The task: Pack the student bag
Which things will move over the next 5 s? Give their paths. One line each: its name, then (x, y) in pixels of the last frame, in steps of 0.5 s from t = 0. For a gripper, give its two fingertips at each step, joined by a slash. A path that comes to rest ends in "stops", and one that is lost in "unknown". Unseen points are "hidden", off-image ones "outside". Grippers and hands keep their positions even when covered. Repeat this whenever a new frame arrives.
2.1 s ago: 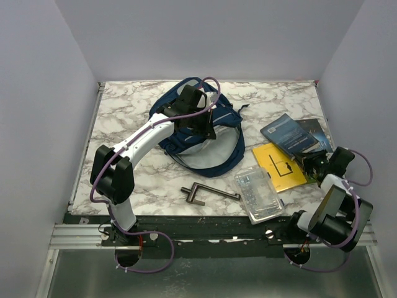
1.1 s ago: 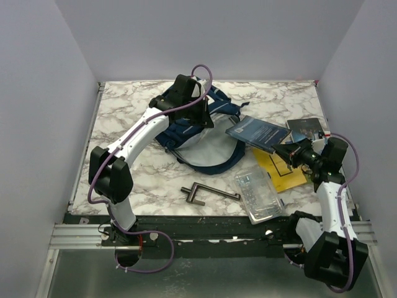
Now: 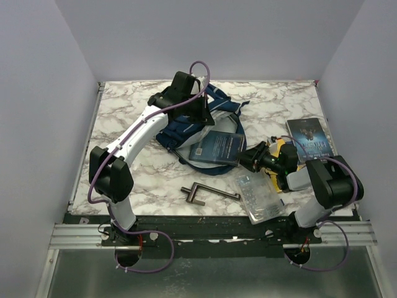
dark blue book with white text: (216, 148) (211, 144) (210, 140) (221, 131) (225, 118) (217, 120) (201, 127) hidden hidden hidden hidden
robot's left gripper: (214, 123)/(214, 123) (215, 125)/(215, 125) (211, 119)/(211, 119) (209, 110)/(209, 110) (209, 105)/(209, 105) (211, 105)/(211, 105) (214, 117)/(214, 117) (216, 120)/(216, 120) (207, 118)/(207, 118) stops
robot's right gripper: (235, 154)/(236, 159) (227, 150)/(227, 156) (229, 147)/(229, 147) (233, 139)/(234, 139) (235, 127)/(235, 127) (219, 131)/(219, 132) (207, 135)/(207, 136) (196, 135)/(197, 135) (202, 141)/(214, 147) (296, 133)/(305, 148) (329, 148)/(333, 166)

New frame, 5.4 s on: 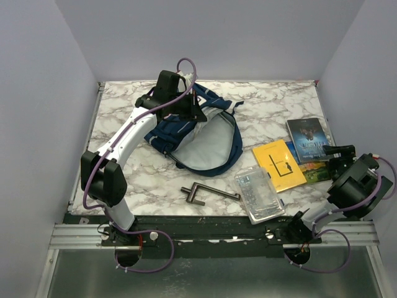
dark teal illustrated book: (310, 139) (302, 132) (292, 123) (270, 123) (224, 141) (219, 138) (214, 133) (202, 131) (193, 124) (190, 123) (188, 122)
robot's left gripper: (206, 119)/(206, 119) (207, 119)/(207, 119) (207, 120)/(207, 120) (202, 115)/(202, 115) (199, 113)/(199, 113) (198, 114)/(198, 114) (198, 114)/(198, 114) stops
robot's right gripper: (324, 147)/(326, 161) (323, 146)/(324, 155) (319, 140)/(319, 141) (286, 125)/(286, 125) (250, 140)/(250, 141) (235, 140)/(235, 141) (236, 134)/(236, 135) (217, 131)/(218, 132) (207, 121)/(208, 122) (204, 118)/(205, 119) (195, 119)/(198, 124)

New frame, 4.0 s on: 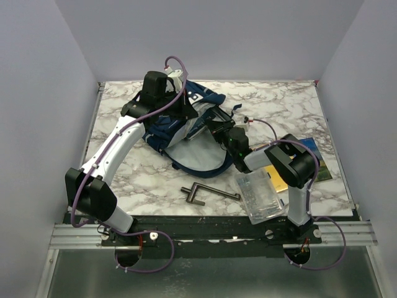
yellow book: (279, 166) (279, 166) (279, 166) (279, 166) (279, 166) (279, 166) (278, 163) (275, 159) (272, 153) (271, 150) (273, 141)
robot's right gripper: (207, 121)/(208, 122) (204, 118)/(204, 119) (195, 120)/(198, 126) (209, 129)/(222, 137) (301, 141)/(310, 159) (296, 171)/(301, 192) (283, 171)/(286, 188) (285, 166)/(286, 181) (283, 164)/(283, 173) (283, 167)/(283, 168) (290, 151)/(290, 151)

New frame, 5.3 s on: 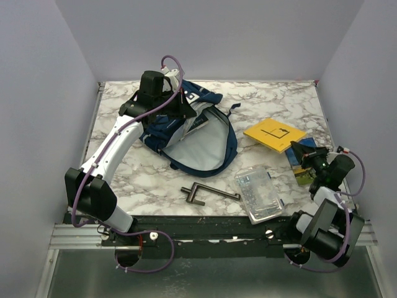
yellow book: (275, 135) (274, 144) (274, 151) (274, 151) (273, 149) (272, 143) (275, 133) (260, 127) (224, 127) (204, 123) (192, 122)
robot's right gripper: (292, 143)/(292, 143) (297, 136)/(297, 136) (291, 156)/(293, 167) (286, 162)/(288, 173) (287, 159)/(287, 167) (283, 161)/(283, 161) (293, 144)/(293, 144) (272, 143)/(272, 143) (234, 138)/(234, 138) (218, 129)/(218, 129) (196, 120)/(196, 120)

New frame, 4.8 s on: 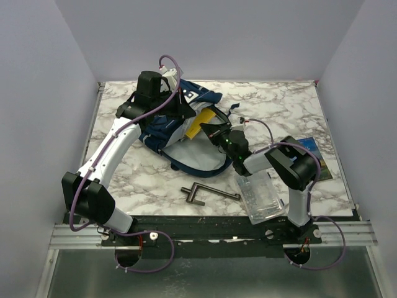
Animal Farm book: (306, 161) (306, 161) (306, 161) (306, 161) (306, 161) (302, 156) (286, 141) (277, 133) stops
robot's left gripper: (196, 113)/(196, 113) (196, 113)/(196, 113) (196, 114)/(196, 114) (197, 114)/(197, 114) (197, 115)/(199, 115) (214, 119)/(223, 123) (241, 131)/(251, 134) (258, 123)/(267, 126) (256, 130)/(266, 130) (260, 130)/(268, 125) (262, 136)/(269, 130)
robot's right gripper: (203, 124)/(203, 124) (193, 116)/(194, 117) (197, 123)/(202, 127) (279, 125)/(292, 138) (322, 165)/(326, 185) (306, 155)/(313, 170) (280, 132)/(291, 144) (282, 137)/(289, 148) (282, 137)/(291, 147) (279, 140)/(285, 148) (279, 139)/(279, 139)

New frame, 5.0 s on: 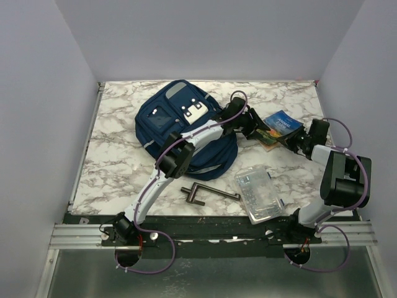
Animal Farm book: (277, 130) (276, 131) (273, 136) (272, 141) (270, 145) (268, 146) (267, 145) (257, 145) (254, 149) stops
robot's left gripper: (263, 136)/(269, 130) (261, 125)/(271, 124) (259, 139)/(269, 146) (260, 143)/(267, 148) (266, 144)/(266, 145) (265, 152)/(275, 159) (255, 128)/(269, 130) (248, 143)/(257, 143) (248, 160)/(253, 160) stops
robot's right gripper: (279, 139)/(279, 139) (279, 128)/(279, 128) (275, 132)/(275, 132) (273, 138)/(273, 138) (273, 137)/(275, 141) (284, 139)/(290, 151) (275, 134)/(284, 143) (267, 137)/(275, 144) (263, 143)/(270, 150) (263, 147)/(269, 153) (263, 148)/(267, 152)

